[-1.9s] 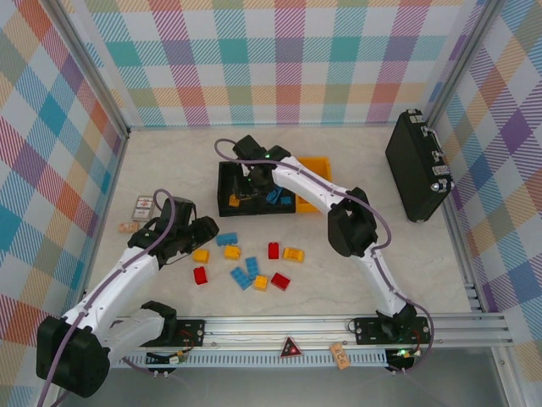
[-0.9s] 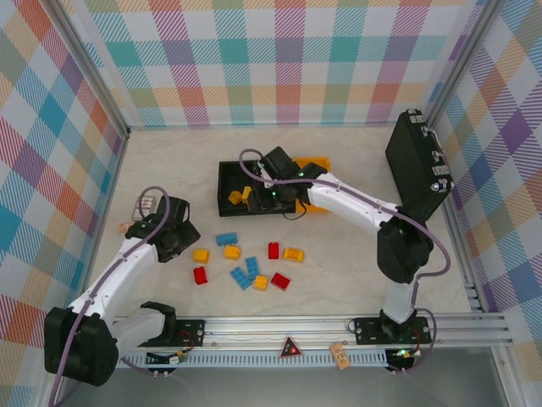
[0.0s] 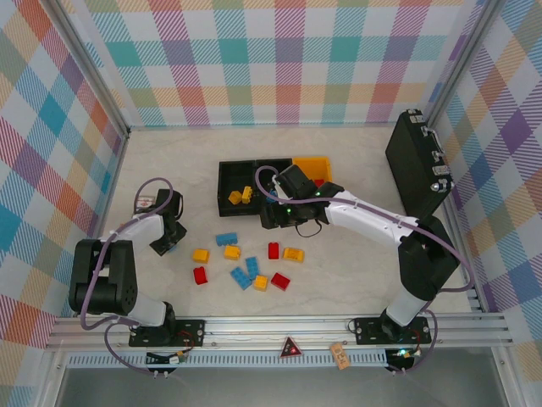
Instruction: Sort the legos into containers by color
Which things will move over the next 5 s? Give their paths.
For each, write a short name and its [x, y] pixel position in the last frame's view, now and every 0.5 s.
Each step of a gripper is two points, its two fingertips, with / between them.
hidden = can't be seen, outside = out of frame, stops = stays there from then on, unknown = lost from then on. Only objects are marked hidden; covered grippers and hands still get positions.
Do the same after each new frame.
small blue lego brick: [171, 247] [176, 241] [209, 211] [256, 198] [278, 191] [281, 191] [284, 191] stops
robot's left gripper: [161, 247]/[172, 237] [169, 242]/[175, 236] [200, 212]/[208, 207] [248, 197]/[257, 194] [271, 189]/[280, 187] [275, 184]/[288, 182] [268, 187]/[282, 184] [251, 206]/[266, 204] [212, 231]/[230, 230] [194, 250]/[216, 249] [192, 258]/[209, 257]
robot's right gripper: [264, 222]/[278, 220] [266, 221]/[280, 219] [275, 217]/[290, 216] [295, 217]/[311, 218] [310, 219]/[326, 221] [313, 220]/[329, 222] [310, 224]/[327, 226] [303, 224]/[319, 225] [274, 240]/[287, 237] [270, 240]/[283, 237] [269, 240]/[282, 237]

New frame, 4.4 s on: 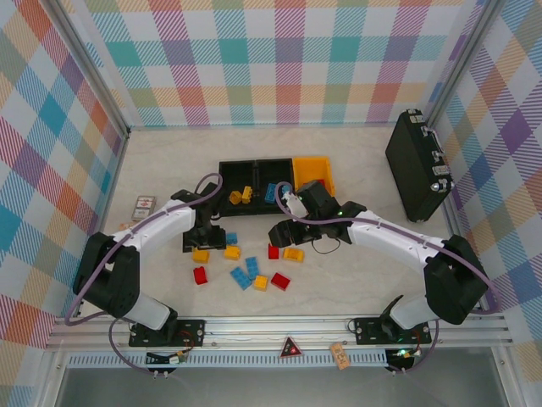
square yellow lego brick: [201, 255] [201, 256] [203, 241] [213, 209] [232, 184] [236, 182] [238, 185] [238, 185] [237, 181] stops
robot's left gripper: [195, 249]/[217, 248] [190, 258]/[209, 257] [195, 252]/[207, 251] [210, 209]/[221, 207] [228, 183]/[239, 182] [231, 184]/[242, 183] [230, 183]/[245, 181] [235, 180]/[251, 178] [226, 206]/[243, 204] [214, 237]/[238, 234] [216, 241]/[238, 238]
robot's right gripper: [270, 240]/[283, 237] [269, 240]/[282, 237] [269, 240]/[282, 236] [274, 227]/[288, 225] [279, 221]/[294, 220] [281, 220]/[296, 219] [282, 220]/[297, 219] [283, 221]/[298, 220] [281, 223]/[298, 221] [268, 237]/[282, 233] [267, 240]/[281, 235]

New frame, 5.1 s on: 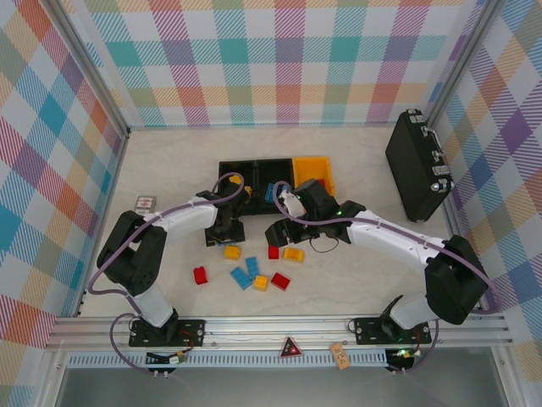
long blue lego brick: [226, 240] [230, 225] hidden hidden [275, 177] hidden hidden [279, 181] [279, 181] [279, 181] hidden
robot's left gripper: [217, 242]/[236, 239] [222, 226]/[239, 224] [250, 198]/[268, 197] [264, 183]/[281, 183] [268, 177]/[284, 177] [264, 175]/[285, 175] [259, 178]/[279, 178] [249, 198]/[269, 197] [230, 227]/[251, 225] [222, 232]/[243, 230] [217, 235]/[238, 231]
robot's right gripper: [267, 239]/[281, 235] [272, 232]/[286, 229] [291, 216]/[307, 217] [304, 208]/[321, 212] [308, 205]/[325, 210] [309, 207]/[325, 211] [308, 209]/[325, 213] [298, 225]/[314, 226] [287, 249]/[303, 244] [287, 262]/[301, 254] [293, 255]/[300, 251]

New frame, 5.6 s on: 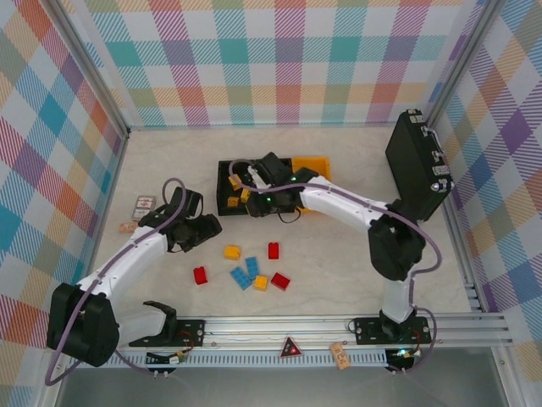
red lego brick: [200, 276] [200, 276] [200, 276] [200, 276] [200, 276] [204, 270] [217, 252] [230, 234] [261, 211] [305, 185] [308, 178]
robot's left gripper: [196, 240]/[215, 229] [194, 246]/[212, 235] [193, 249]/[211, 238] [192, 253]/[210, 242] [190, 266]/[210, 256] [192, 273]/[210, 267] [197, 273]/[204, 270] [214, 240]/[222, 238] [263, 201]/[271, 200] [301, 183]/[308, 182] [310, 175]/[318, 174]
robot's right gripper: [253, 209]/[260, 206] [234, 196]/[241, 194] [227, 193]/[238, 191] [233, 194]/[245, 191] [246, 207]/[258, 204] [256, 236]/[265, 232] [258, 249]/[267, 245] [277, 237]/[287, 234] [316, 218]/[330, 220] [330, 217]/[344, 221] [334, 218]/[348, 222]

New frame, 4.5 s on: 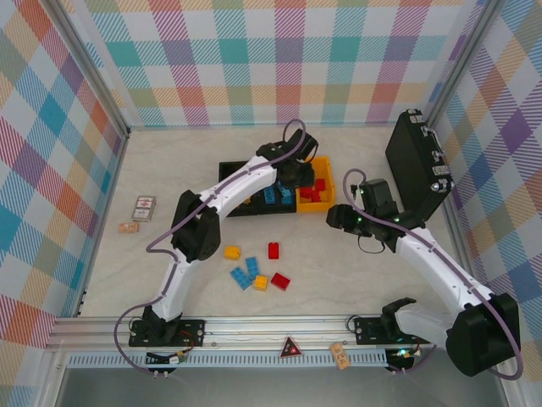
red lego brick: [305, 185] [308, 178] hidden hidden [300, 173] [300, 173] hidden hidden hidden hidden hidden
red lego brick: [274, 250] [274, 250] [274, 250] [274, 250] [274, 250] [274, 250] [280, 239] [287, 229] [293, 218] [306, 193] [309, 182]
robot's left gripper: [301, 183]/[308, 182] [310, 175]/[317, 174] [303, 173]/[318, 172] [298, 173]/[314, 172] [281, 191]/[298, 190] [268, 230]/[285, 230] [266, 247]/[280, 247] [271, 239]/[279, 239] [290, 213]/[297, 213] [303, 184]/[311, 184] [305, 173]/[314, 173]
robot's right gripper: [330, 217]/[344, 221] [334, 218]/[348, 222] [333, 220]/[347, 224] [331, 220]/[345, 225] [319, 225]/[332, 228] [312, 238]/[325, 239] [311, 241]/[324, 242] [313, 238]/[326, 240] [327, 224]/[340, 228] [330, 219]/[343, 225] [329, 219]/[342, 224]

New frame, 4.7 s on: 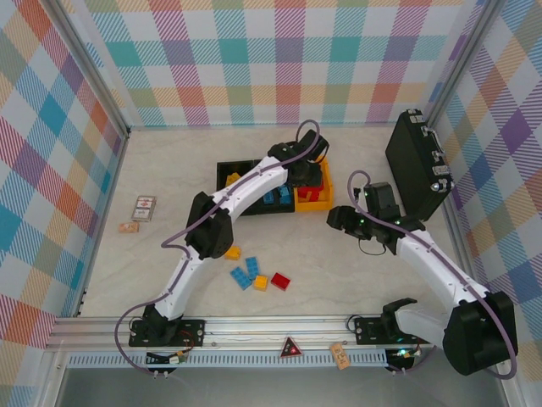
square yellow lego brick: [232, 252] [232, 252] [232, 252] [232, 252] [232, 252] [232, 252] [231, 253] [229, 253] [235, 225] [239, 193] [240, 187]
robot's left gripper: [306, 180]/[313, 180] [301, 172]/[315, 172] [300, 173]/[316, 173] [289, 179]/[305, 179] [260, 206]/[277, 205] [226, 228]/[244, 228] [219, 248]/[240, 248] [224, 252]/[235, 252] [230, 226]/[242, 225] [231, 187]/[243, 186] [229, 185]/[241, 184]
robot's right gripper: [330, 219]/[343, 224] [329, 218]/[342, 224] [329, 218]/[342, 223] [323, 217]/[336, 222] [302, 226]/[315, 228] [284, 234]/[296, 233] [276, 238]/[287, 236] [275, 237]/[287, 235] [278, 232]/[290, 230] [280, 228]/[293, 226] [281, 227]/[294, 225]

